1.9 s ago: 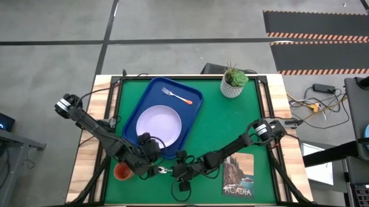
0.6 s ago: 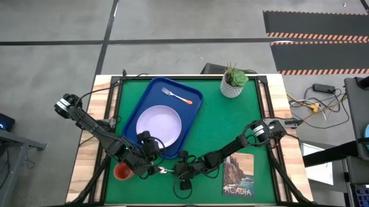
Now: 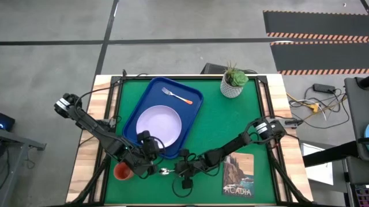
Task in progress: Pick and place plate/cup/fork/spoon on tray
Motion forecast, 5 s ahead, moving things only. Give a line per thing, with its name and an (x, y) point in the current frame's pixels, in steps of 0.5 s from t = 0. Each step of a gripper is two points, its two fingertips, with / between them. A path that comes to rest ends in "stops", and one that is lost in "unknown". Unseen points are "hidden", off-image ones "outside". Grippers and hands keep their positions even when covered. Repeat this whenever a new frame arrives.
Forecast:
orange-handled spoon: (175, 171) (181, 159) (185, 144) (184, 122) (179, 114) (174, 106) (172, 101) (175, 101) (178, 101) stops
robot's left gripper: (164, 151)/(164, 151) (164, 144)/(164, 144) (164, 136)/(164, 136) (161, 128)/(161, 128) stops
robot's right gripper: (173, 171)/(173, 171) (182, 168)/(182, 168) (185, 144)/(185, 144) (183, 121)/(183, 121) (177, 111)/(177, 111) (169, 104)/(169, 104) (171, 100)/(171, 100) (173, 100)/(173, 100) (175, 100)/(175, 100) stops

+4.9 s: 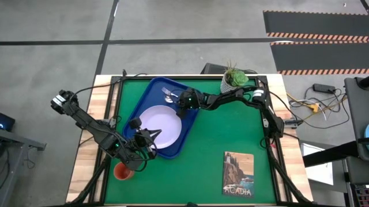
robot's right gripper: (175, 102)/(176, 102) (175, 102)/(175, 101) (174, 101)/(174, 101) (174, 100)/(174, 100) (174, 100)/(174, 100) (174, 101)/(174, 100) (174, 102)/(174, 102) (174, 102)/(174, 102) (174, 103)/(175, 100) (178, 101)/(180, 98) (189, 118)/(189, 116)

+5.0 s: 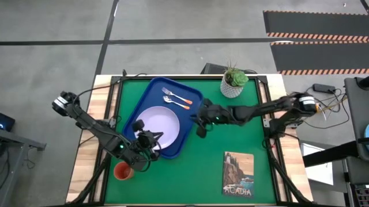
robot's left gripper: (163, 133)/(163, 133) (169, 135)/(169, 135) (169, 139)/(169, 139) (168, 150)/(168, 150) (172, 162)/(172, 162) (168, 176)/(168, 176) (136, 176)/(136, 176) (131, 176)/(131, 176) (130, 177)/(130, 177) (125, 176)/(130, 179) (126, 176)/(131, 179)
robot's right gripper: (189, 118)/(189, 116) (198, 125)/(198, 124) (201, 130)/(201, 128) (202, 128)/(202, 126) (213, 117)/(213, 115) stops

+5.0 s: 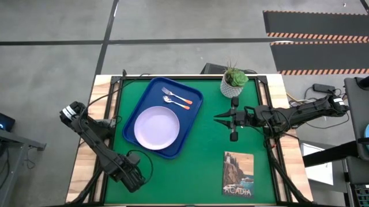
orange cup: hidden hidden hidden (159, 165) (164, 140) (168, 116) hidden (151, 87) (150, 89) stops
robot's left gripper: (126, 176)/(131, 179) (128, 177)/(129, 178) (129, 180)/(130, 180) (139, 180)/(139, 180) (160, 146)/(160, 146) (160, 105)/(160, 105) (151, 88)/(151, 88) (154, 93)/(154, 93) (153, 91)/(153, 91) (151, 94)/(151, 94) (151, 94)/(152, 95)

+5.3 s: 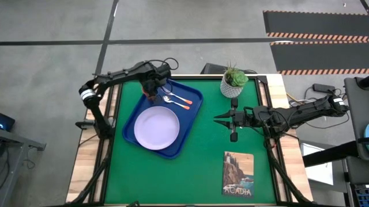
robot's left gripper: (150, 92)/(151, 94) (158, 94)/(159, 96) (156, 114)/(156, 116) (150, 118)/(150, 120) (148, 121)/(148, 123) (148, 120)/(149, 122) (149, 120)/(150, 122) (150, 121)/(151, 123) (150, 123)/(151, 125) stops
robot's right gripper: (214, 120)/(214, 118) (214, 120)/(214, 118) (214, 121)/(214, 119) (215, 117)/(216, 115) (227, 113)/(227, 111) (237, 110)/(237, 109) (236, 113)/(236, 111) (234, 114)/(235, 112) (232, 117)/(232, 116) stops

